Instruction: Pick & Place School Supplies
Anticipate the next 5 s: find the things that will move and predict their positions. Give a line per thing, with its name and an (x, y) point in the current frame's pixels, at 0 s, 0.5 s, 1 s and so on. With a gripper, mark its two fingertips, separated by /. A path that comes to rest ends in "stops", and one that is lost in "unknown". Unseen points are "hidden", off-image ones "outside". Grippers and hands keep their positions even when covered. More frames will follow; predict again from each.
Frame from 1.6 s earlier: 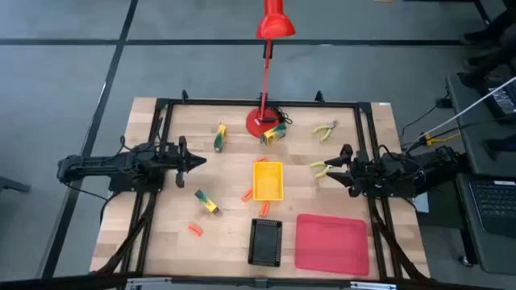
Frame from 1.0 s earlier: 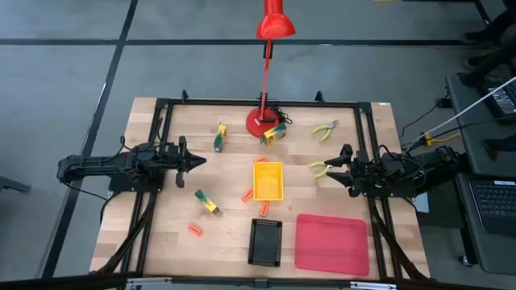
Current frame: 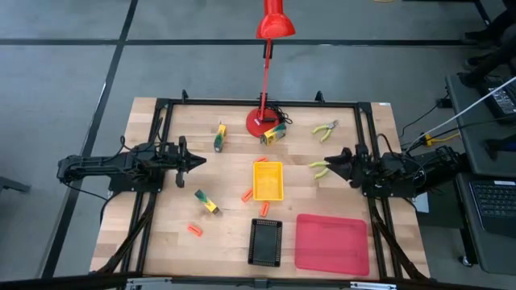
robot's left gripper: (207, 161)/(207, 161) (207, 161)/(207, 161) (205, 156)/(205, 156) (196, 140)/(196, 141) (181, 127)/(180, 127) (183, 156)/(182, 157) (197, 189)/(197, 191) (182, 202)/(181, 204) (205, 210)/(204, 212) (237, 189)/(237, 192) (239, 168)/(239, 170)
robot's right gripper: (327, 166)/(325, 160) (326, 156)/(323, 158) (338, 142)/(333, 141) (344, 128)/(339, 125) (356, 132)/(348, 122) (347, 142)/(340, 132) (347, 136)/(340, 127) (349, 137)/(342, 128) (352, 137)/(345, 126) stops

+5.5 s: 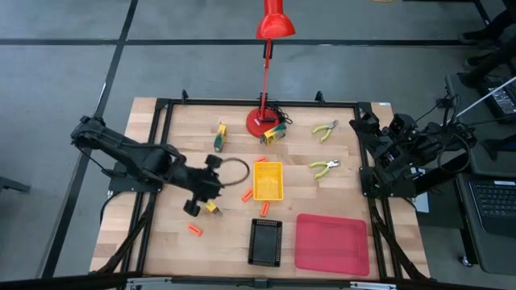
green and yellow battery pack: (207, 202) hidden hidden hidden hidden (251, 198) (268, 178) (277, 170) stops
robot's left gripper: (224, 188)/(221, 194) (226, 207)/(218, 215) (221, 205)/(215, 212) (221, 204)/(217, 210) (221, 205)/(221, 205) (248, 187)/(248, 188) (265, 173)/(265, 173) (270, 162)/(270, 162) stops
robot's right gripper: (357, 133)/(350, 122) (358, 133)/(350, 123) (358, 134)/(350, 124) (359, 134)/(350, 123) (358, 134)/(350, 123) (341, 149)/(335, 137) (328, 152)/(323, 140) (308, 162)/(306, 146) (290, 169)/(289, 153) (287, 169)/(286, 159) (287, 167)/(287, 166)

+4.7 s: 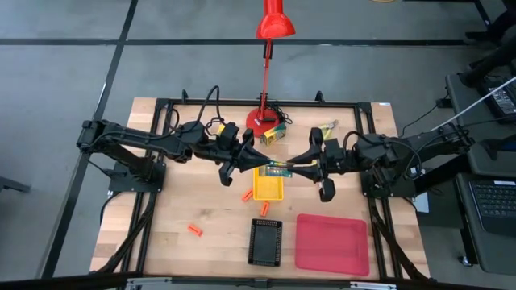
green and yellow battery pack: (277, 169) (277, 170) (284, 172) (305, 188) (292, 206) (297, 231) (317, 257) (339, 278) (348, 271) (332, 252) (322, 249)
robot's left gripper: (270, 161)/(270, 161) (268, 162)/(267, 164) (248, 145)/(243, 157) (225, 132)/(227, 142) (222, 135)/(223, 145) (222, 137)/(223, 147) (222, 146)/(222, 156) (229, 167)/(229, 177) (236, 162)/(239, 171) stops
robot's right gripper: (287, 169)/(286, 163) (287, 166)/(287, 166) (290, 173)/(290, 173) (308, 191)/(308, 191) (296, 208)/(296, 208) (300, 232)/(300, 232) (330, 268)/(330, 268) (340, 277)/(340, 277) (348, 266)/(348, 266) (327, 244)/(327, 244) (318, 241)/(318, 241)

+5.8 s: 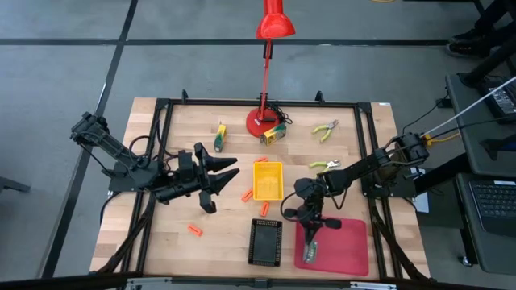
robot's left gripper: (237, 161)/(239, 170) (237, 162)/(239, 171) (236, 163)/(238, 172) (236, 163)/(238, 172) (234, 160)/(237, 169) (220, 156)/(225, 163) (197, 141)/(205, 144) (203, 119)/(212, 120) (215, 121)/(223, 123) (219, 122)/(227, 124) (220, 122)/(225, 124)
robot's right gripper: (307, 245)/(307, 245) (303, 241)/(300, 240) (306, 245)/(301, 242) (307, 248)/(300, 244) (279, 235)/(269, 229) (272, 183)/(267, 170) (273, 173)/(272, 161) (273, 171)/(273, 160) (274, 174)/(274, 163) (275, 179)/(275, 167) (276, 180)/(276, 168)

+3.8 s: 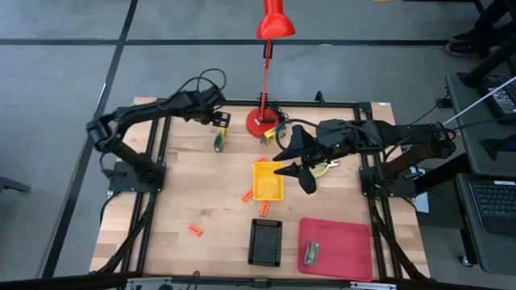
green and yellow battery pack: (220, 138) (220, 138) (220, 138) (219, 138) (220, 138) (224, 135) (231, 141) (249, 160) (254, 177) (254, 182) (254, 184)
robot's left gripper: (210, 119)/(218, 121) (218, 122)/(226, 124) (219, 122)/(226, 124) (220, 123)/(223, 124) (221, 124)/(221, 124) (230, 121)/(231, 121) (241, 130)/(241, 130) (254, 150)/(254, 150) (257, 167)/(257, 167) stops
robot's right gripper: (274, 173)/(273, 161) (275, 177)/(274, 166) (276, 179)/(276, 167) (276, 180)/(276, 168) (276, 180)/(276, 168) (276, 179)/(276, 168) (275, 178)/(275, 166) (275, 175)/(275, 163) (270, 183)/(271, 171) (269, 184)/(269, 172) (270, 183)/(269, 176)

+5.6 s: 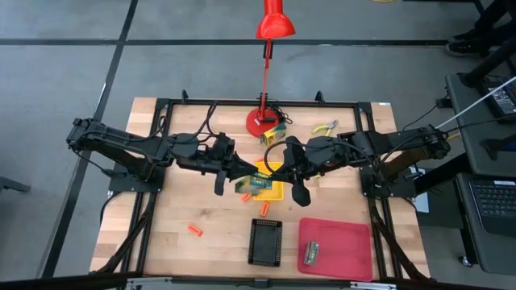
green and yellow battery pack: (253, 184) (255, 180) (282, 176) (295, 195) (309, 214) (322, 222) (334, 230) (341, 235) (341, 239) (343, 247) (336, 250)
robot's left gripper: (258, 170)/(258, 170) (255, 172)/(252, 176) (239, 148)/(238, 158) (229, 153)/(229, 159) (228, 164)/(226, 170) (228, 163)/(227, 168) (228, 157)/(228, 163) (228, 154)/(228, 159) (227, 150)/(226, 154) (230, 150)/(230, 154) (231, 150)/(231, 155)
robot's right gripper: (269, 179)/(269, 179) (269, 177)/(269, 177) (289, 182)/(289, 182) (312, 217)/(312, 217) (314, 218)/(314, 218) (328, 218)/(328, 218) (345, 233)/(345, 233) (352, 240)/(352, 240) (349, 242)/(349, 242) (362, 253)/(362, 253) (343, 256)/(343, 256)

